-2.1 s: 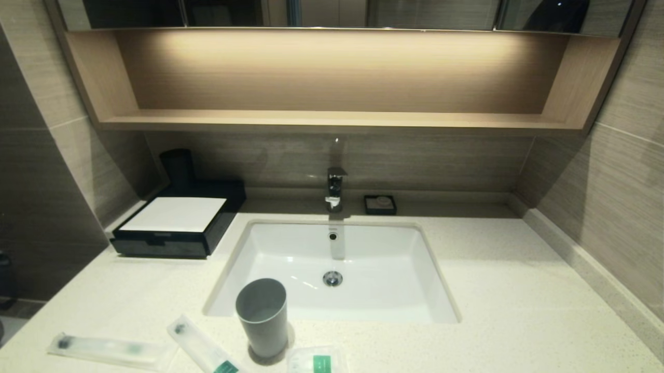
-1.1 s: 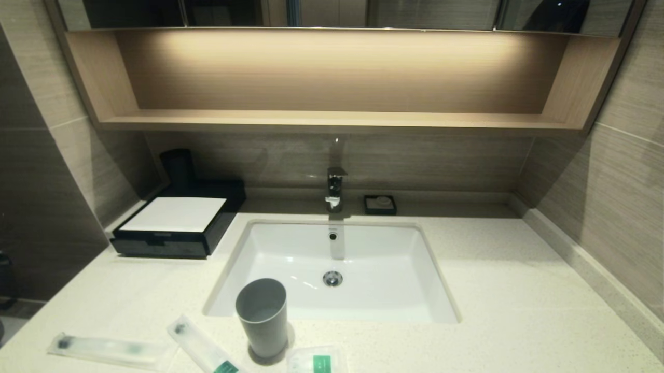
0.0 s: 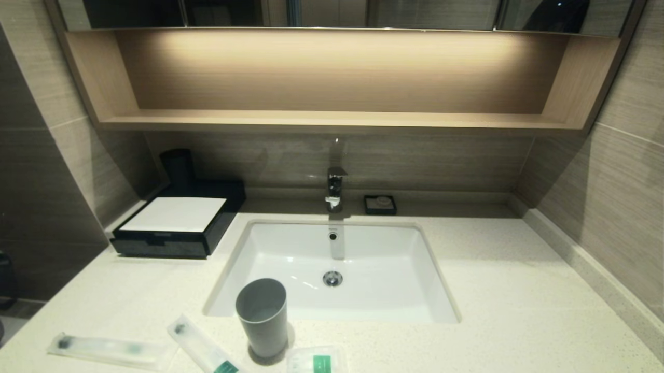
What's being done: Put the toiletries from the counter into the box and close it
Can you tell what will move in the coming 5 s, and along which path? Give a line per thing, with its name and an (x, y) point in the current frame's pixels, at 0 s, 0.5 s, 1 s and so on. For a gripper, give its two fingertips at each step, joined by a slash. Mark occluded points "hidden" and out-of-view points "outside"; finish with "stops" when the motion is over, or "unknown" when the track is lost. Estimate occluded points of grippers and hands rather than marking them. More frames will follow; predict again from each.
robot's left gripper: outside outside outside (15, 305)/(17, 305) (47, 290)/(49, 290) (73, 262)/(75, 262) (104, 247)/(106, 247) (120, 248)/(121, 247) (137, 250)/(138, 250) (141, 249)/(142, 249) (144, 250)/(145, 250)

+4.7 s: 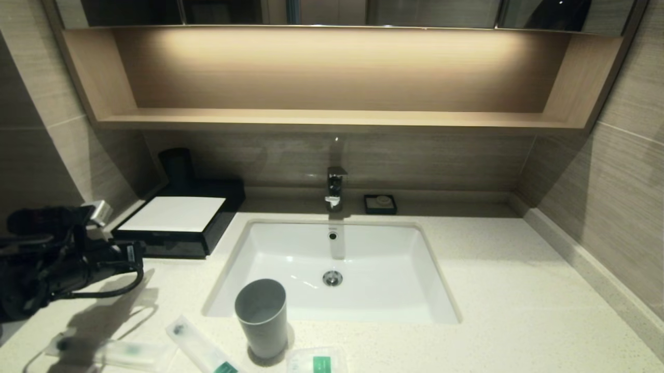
robot's left gripper: (143, 252)/(144, 252) (144, 243)/(146, 242) (147, 246)/(148, 245) stops

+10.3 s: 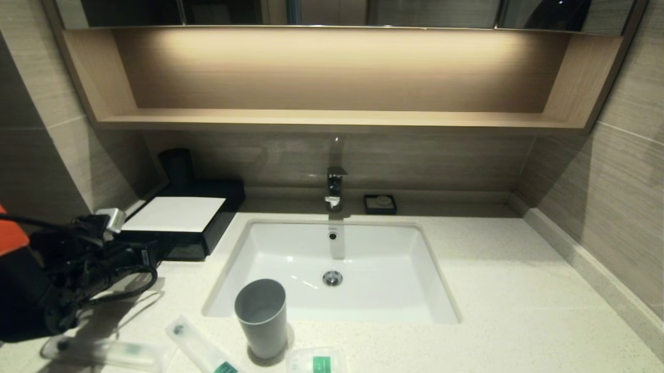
black toiletry box drawer: (171, 231) (170, 232) (168, 236) (164, 240) (161, 243) (158, 247) stops
robot's left gripper: (156, 250)/(157, 250) (154, 251)/(155, 251) (151, 253)/(152, 253) (142, 256)/(143, 256) (139, 261)/(140, 261) (137, 264)/(139, 264) (136, 266)/(137, 266) (134, 269)/(135, 269) (129, 264)/(130, 264) (130, 258)/(131, 258) (138, 258)/(139, 258)

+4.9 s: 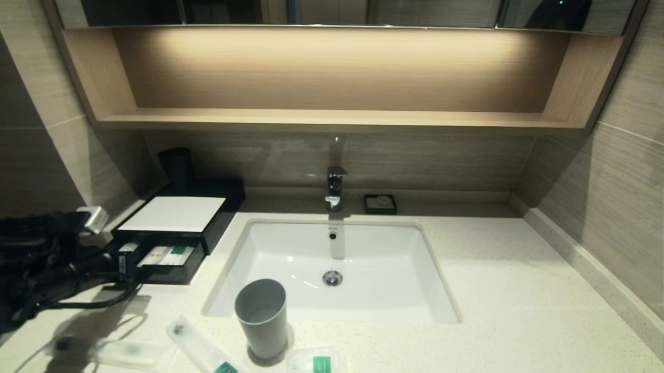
robot's left gripper: (137, 258)/(138, 258) (140, 259)/(141, 259) (139, 263)/(140, 263) (140, 263)/(141, 263) (141, 265)/(143, 265) (141, 267)/(142, 267) (140, 270)/(141, 269) (137, 274)/(139, 274) (134, 276)/(135, 276) (132, 277)/(133, 277) (128, 272)/(129, 272)

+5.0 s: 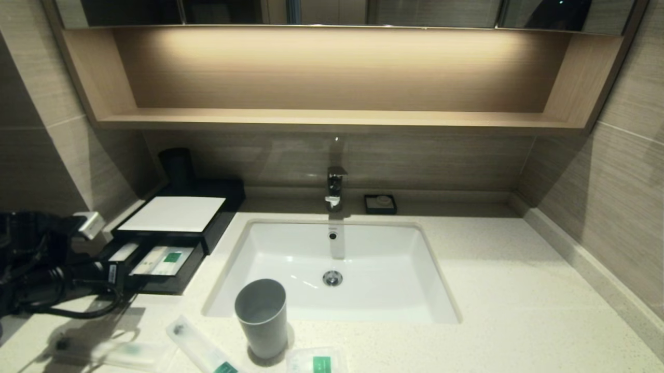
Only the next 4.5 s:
robot's left gripper: (128, 272)/(129, 272) (116, 260)/(118, 260) (88, 260)/(89, 260) (87, 290)/(88, 290) (88, 292)/(89, 292) (66, 304)/(68, 302) (89, 330)/(91, 329) (95, 346)/(97, 344) (89, 357)/(90, 356) outside/(106, 359)

